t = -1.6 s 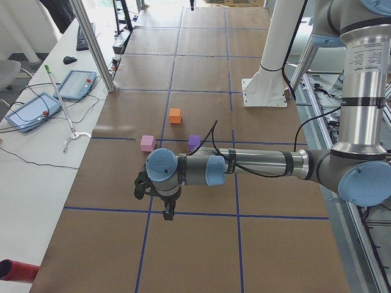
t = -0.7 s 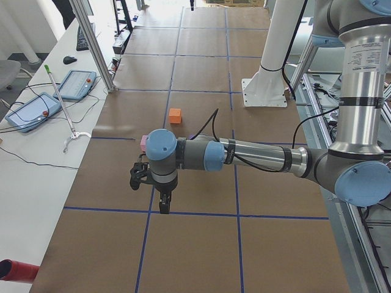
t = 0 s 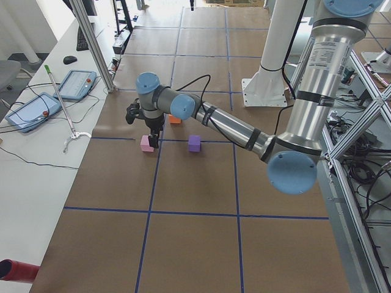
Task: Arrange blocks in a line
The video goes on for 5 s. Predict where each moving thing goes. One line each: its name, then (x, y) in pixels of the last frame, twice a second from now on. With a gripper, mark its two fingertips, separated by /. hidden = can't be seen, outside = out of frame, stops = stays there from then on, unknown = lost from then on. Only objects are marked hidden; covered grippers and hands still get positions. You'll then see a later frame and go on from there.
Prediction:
orange block: (175, 116) (175, 116) (175, 116) (175, 116) (175, 116) (175, 116) (175, 116) (173, 112) (171, 107) (169, 105) (168, 119)
robot's left gripper: (157, 146)/(161, 130) (169, 114)/(174, 102) (173, 112)/(177, 101) (172, 113)/(174, 102) (172, 116)/(175, 105) (173, 119)/(175, 108) (173, 122)/(175, 111) (175, 123)/(176, 112) (175, 122)/(176, 115) (169, 111)/(170, 104) (166, 130)/(168, 122)

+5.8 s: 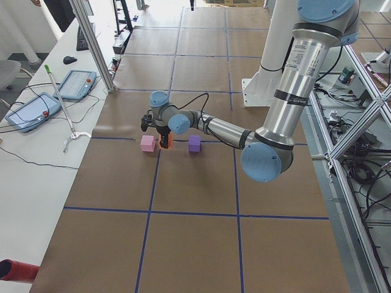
robot's left gripper: (166, 148)/(168, 140) (169, 148)/(170, 141) (170, 150)/(172, 142) (172, 150)/(173, 142) (172, 150)/(173, 143) (172, 151)/(173, 143) (172, 152)/(174, 141) (169, 150)/(172, 137) (166, 147)/(168, 133) (161, 145)/(163, 131) (147, 154)/(152, 138)

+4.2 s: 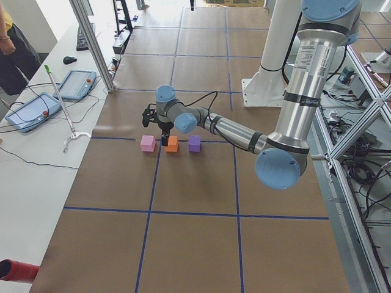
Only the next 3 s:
robot's left gripper: (165, 146)/(168, 131) (157, 146)/(159, 131) (144, 165)/(150, 148) (140, 198)/(148, 177) (146, 208)/(153, 186) (151, 213)/(158, 191) (152, 215)/(159, 193)

